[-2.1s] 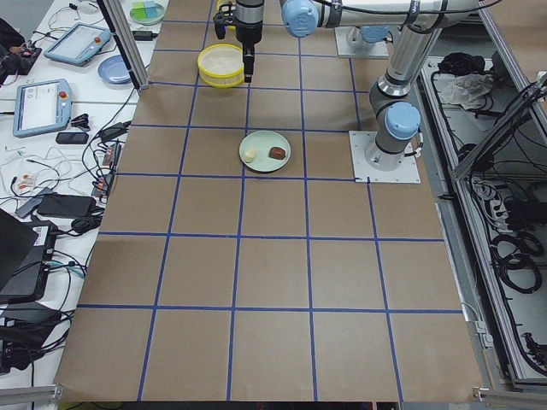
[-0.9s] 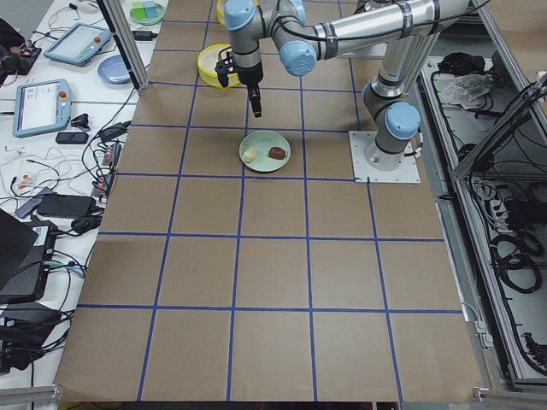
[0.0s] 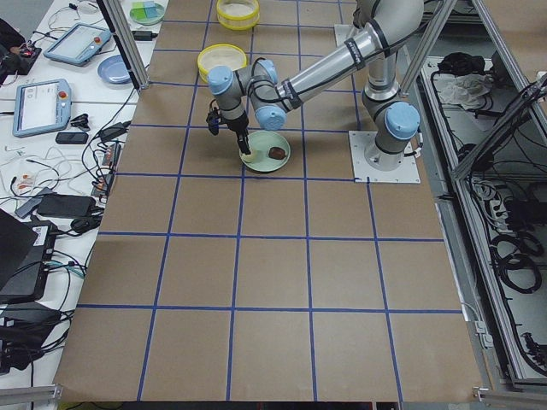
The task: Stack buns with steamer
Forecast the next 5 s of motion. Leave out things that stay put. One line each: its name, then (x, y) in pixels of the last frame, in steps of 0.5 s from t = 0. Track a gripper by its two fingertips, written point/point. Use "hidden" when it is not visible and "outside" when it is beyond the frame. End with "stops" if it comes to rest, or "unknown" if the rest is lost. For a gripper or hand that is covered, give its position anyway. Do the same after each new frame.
white bun: (249, 155) (244, 146) (239, 136) (234, 127) hidden hidden hidden hidden hidden hidden hidden
robot's left gripper: (249, 154)/(247, 136) (252, 163)/(249, 145) (247, 160)/(247, 154) (233, 136)/(232, 134) (217, 95)/(216, 93) (213, 75)/(212, 73) (215, 66)/(214, 65) (222, 65)/(218, 59) (225, 67)/(214, 49) (217, 64)/(210, 43) (217, 87)/(214, 67)
robot's right gripper: outside outside outside outside outside outside outside outside outside outside (240, 4)/outside

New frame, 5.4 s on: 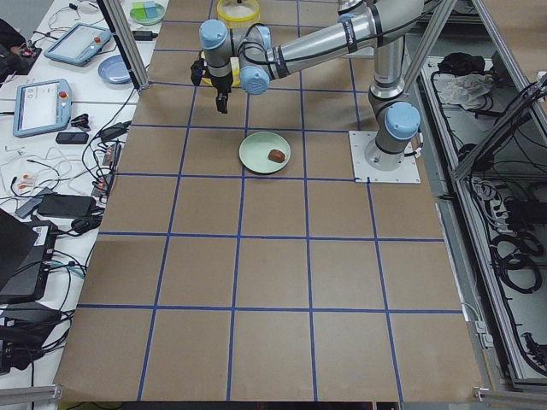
brown bun: (276, 156) (276, 156) (276, 156) (276, 156) (273, 155) (265, 153) (257, 150) (243, 138) (236, 121) (232, 100) (233, 89)
yellow steamer tray: (238, 13) (237, 10) (234, 9) (227, 14) (221, 21) (220, 34) (219, 47) (219, 49) (219, 51) stops
robot's left gripper: (226, 112)/(229, 93) (250, 150)/(256, 131) (268, 158)/(272, 138) (271, 160)/(275, 140) (272, 161)/(275, 144) (271, 156)/(271, 153) (254, 149)/(254, 147) (239, 139)/(239, 138) (230, 115)/(230, 114) (229, 98)/(229, 97) (230, 89)/(230, 88)
robot's right gripper: (240, 4)/(240, 3) (240, 2)/(239, 2) outside outside (229, 13)/(230, 12) (233, 33)/(233, 32) (231, 35)/(232, 34) (230, 37)/(231, 36) (232, 40)/(233, 39) stops

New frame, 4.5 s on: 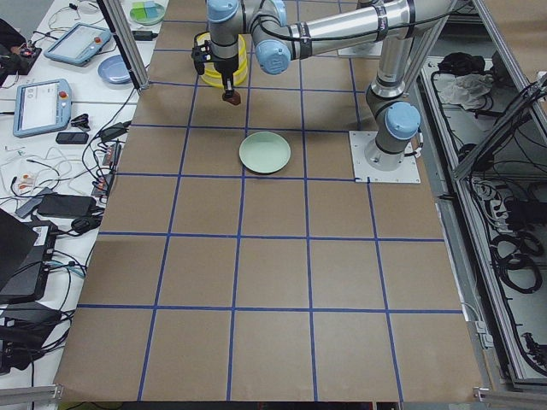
brown bun: (232, 98) (233, 89) (233, 81) (233, 78) (233, 78) (233, 76) (233, 75) (233, 72) (234, 62) (230, 54) (227, 51)
robot's left gripper: (229, 97)/(229, 96) (230, 88)/(230, 87) (231, 81)/(231, 79) (232, 78)/(231, 77) (232, 78)/(231, 77) (232, 77)/(231, 76) (231, 75)/(230, 74) (230, 72)/(230, 71) (232, 63)/(231, 62) (226, 52)/(225, 51) (221, 50)/(219, 48)
robot's right gripper: (233, 41)/(233, 40) (232, 43)/(233, 42) (232, 43)/(233, 41) (230, 41)/(233, 38) (227, 40)/(234, 31) (227, 38)/(234, 26) (227, 35)/(234, 23) (227, 20)/(235, 9) outside outside outside

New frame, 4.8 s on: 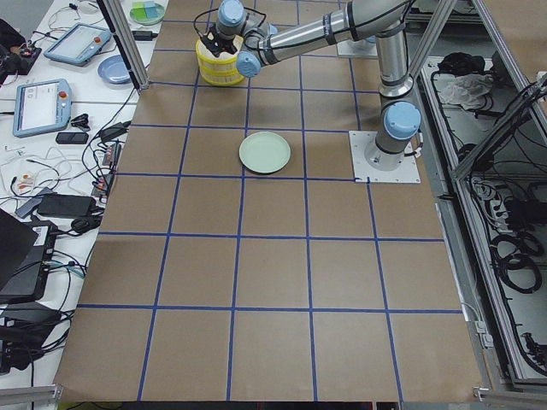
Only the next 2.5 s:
robot's left gripper: (222, 49)/(221, 48) (221, 52)/(217, 48) (227, 50)/(212, 34) (220, 50)/(208, 31) (218, 74)/(214, 55) (238, 81)/(240, 67)

